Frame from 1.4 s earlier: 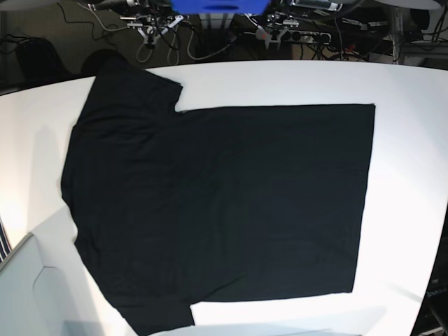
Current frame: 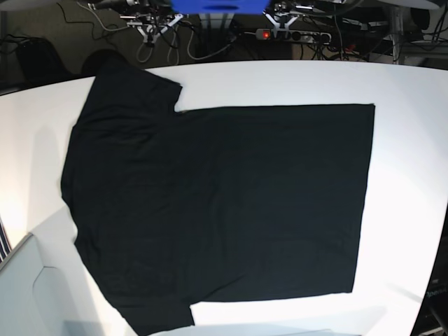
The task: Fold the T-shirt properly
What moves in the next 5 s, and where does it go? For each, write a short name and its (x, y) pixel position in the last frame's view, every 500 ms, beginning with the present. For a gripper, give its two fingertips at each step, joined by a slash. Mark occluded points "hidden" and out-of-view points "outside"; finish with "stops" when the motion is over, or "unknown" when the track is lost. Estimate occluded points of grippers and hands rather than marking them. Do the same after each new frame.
robot's left gripper: (279, 6)/(279, 6) (281, 17)/(281, 17) (288, 9)/(288, 9) (295, 8)/(295, 8) (298, 10)/(298, 10) (300, 9)/(300, 9) (299, 8)/(299, 8) (298, 10)/(293, 9) (323, 21)/(309, 19) (389, 71)/(370, 74) (398, 104)/(383, 110)
robot's right gripper: (157, 23)/(156, 23) (156, 25)/(155, 25) (149, 19)/(149, 19) (144, 13)/(143, 13) (140, 16)/(139, 16) (138, 20)/(137, 20) (138, 19)/(137, 20) (138, 17)/(137, 17) (131, 19)/(128, 19) (129, 28)/(111, 31) (132, 38)/(114, 41)

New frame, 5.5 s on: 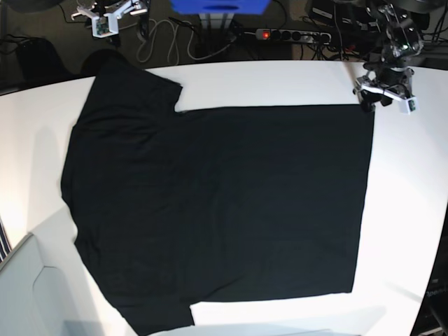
robot's left gripper: (390, 99)/(375, 106) (384, 106)/(373, 110) (375, 106)/(375, 107) (375, 106)/(374, 106) (375, 106)/(374, 106) (375, 106)/(375, 106) (375, 106)/(375, 106) (378, 103)/(377, 103) (378, 100)/(378, 100) (389, 106)/(388, 107) (392, 124)/(391, 124)
robot's right gripper: (133, 45)/(110, 49) (125, 48)/(102, 51) (124, 61)/(100, 64) (106, 102)/(80, 103) (97, 102)/(74, 101) (97, 105)/(75, 103) (98, 103)/(76, 101) (98, 105)/(78, 102) (97, 100)/(95, 100) (85, 117)/(84, 117) (80, 147)/(79, 147)

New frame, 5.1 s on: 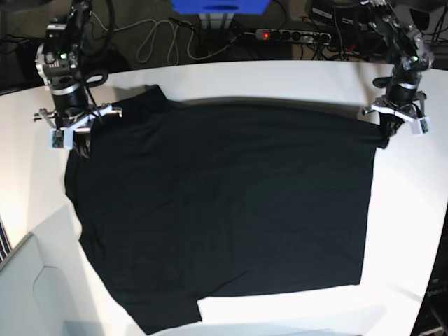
black T-shirt: (213, 200) (212, 202) (211, 203) (211, 203) (211, 202) (213, 208) (217, 222) (218, 228) (218, 233) stops
robot's left gripper: (394, 130)/(393, 130) (397, 149)/(397, 149) (396, 147)/(396, 147) (396, 146)/(396, 147) (396, 144)/(395, 145) (396, 144)/(395, 145) (399, 157)/(398, 157) (402, 181)/(402, 181) (401, 194)/(400, 195) (390, 199)/(389, 200) (396, 196)/(387, 201)
robot's right gripper: (78, 156)/(77, 156) (67, 181)/(66, 181) (84, 146)/(75, 146) (102, 142)/(80, 143) (107, 138)/(93, 141) (94, 144)/(93, 144) (88, 198)/(86, 198) (99, 239)/(98, 239) (97, 246)/(96, 246) (97, 246)/(95, 246) (114, 241)/(94, 244)

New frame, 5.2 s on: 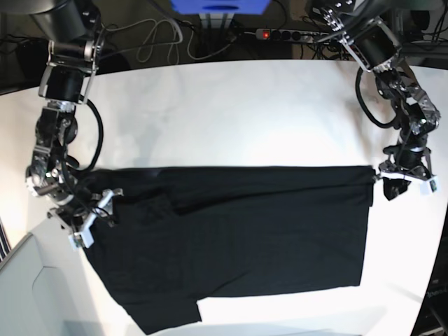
black T-shirt: (218, 234) (218, 234) (217, 234) (215, 227) (213, 219) (212, 209) (211, 199) (211, 185) (210, 167) (210, 153) (210, 153)
robot's left gripper: (406, 191)/(398, 197) (388, 167)/(375, 177) (376, 175)/(367, 181) (371, 175)/(370, 175) (374, 167)/(373, 168) (398, 178)/(397, 178) (406, 174)/(405, 174) (390, 118)/(389, 118) (386, 94)/(385, 94) (390, 80)/(375, 89) (429, 118)/(415, 128)
robot's right gripper: (110, 230)/(91, 233) (98, 203)/(77, 207) (75, 194)/(53, 195) (76, 190)/(57, 188) (62, 177)/(60, 177) (39, 217)/(37, 217) (43, 204)/(41, 205) (44, 145)/(42, 146) (49, 117)/(47, 118) (59, 111)/(38, 117) (44, 155)/(20, 159)

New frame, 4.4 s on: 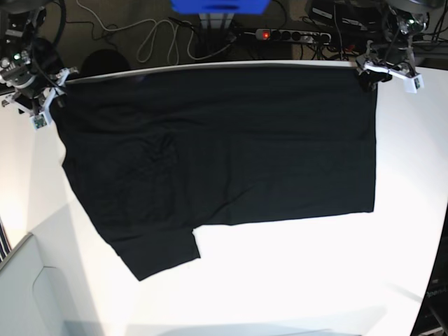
black T-shirt: (210, 153) (210, 153) (210, 153) (210, 153) (210, 153) (210, 152) (210, 152) (209, 150) (203, 142) (200, 134) (201, 123)
robot's left gripper: (390, 80)/(375, 89) (421, 102)/(408, 112) (419, 181)/(404, 190) (381, 209)/(366, 216) (386, 202)/(372, 210) (380, 202)/(379, 203) (380, 198)/(379, 198) (379, 195)/(379, 195) (373, 191)/(373, 191) (385, 172)/(384, 172) (377, 147)/(376, 147)
robot's right gripper: (56, 111)/(41, 116) (42, 138)/(18, 142) (72, 214)/(51, 215) (96, 234)/(75, 236) (96, 233)/(75, 236) (97, 239)/(77, 239) (104, 231)/(85, 230) (101, 231)/(100, 231) (72, 226)/(70, 226) (54, 193)/(52, 193) (64, 165)/(62, 165)

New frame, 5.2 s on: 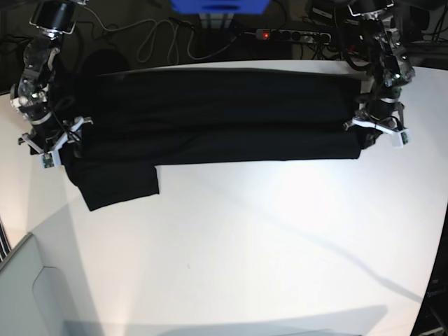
black T-shirt: (201, 122) (201, 122) (201, 122) (201, 122) (201, 122) (200, 122) (201, 122) (200, 118) (198, 115) (201, 112) (202, 111)
robot's left gripper: (375, 146)/(374, 146) (374, 144)/(366, 148) (372, 150)/(364, 154) (370, 154)/(369, 154) (373, 154)/(372, 155) (381, 147)/(380, 147) (382, 152)/(381, 152) (383, 152)/(382, 152) (382, 136)/(382, 136) (390, 133)/(389, 134) (389, 127)/(388, 127)
robot's right gripper: (71, 161)/(53, 164) (71, 175)/(43, 181) (70, 186)/(42, 191) (67, 207)/(39, 210) (95, 205)/(71, 209) (86, 199)/(76, 200) (64, 206)/(63, 206) (48, 145)/(47, 146) (75, 108)/(74, 108) (67, 98)/(66, 99) (68, 111)/(67, 111)

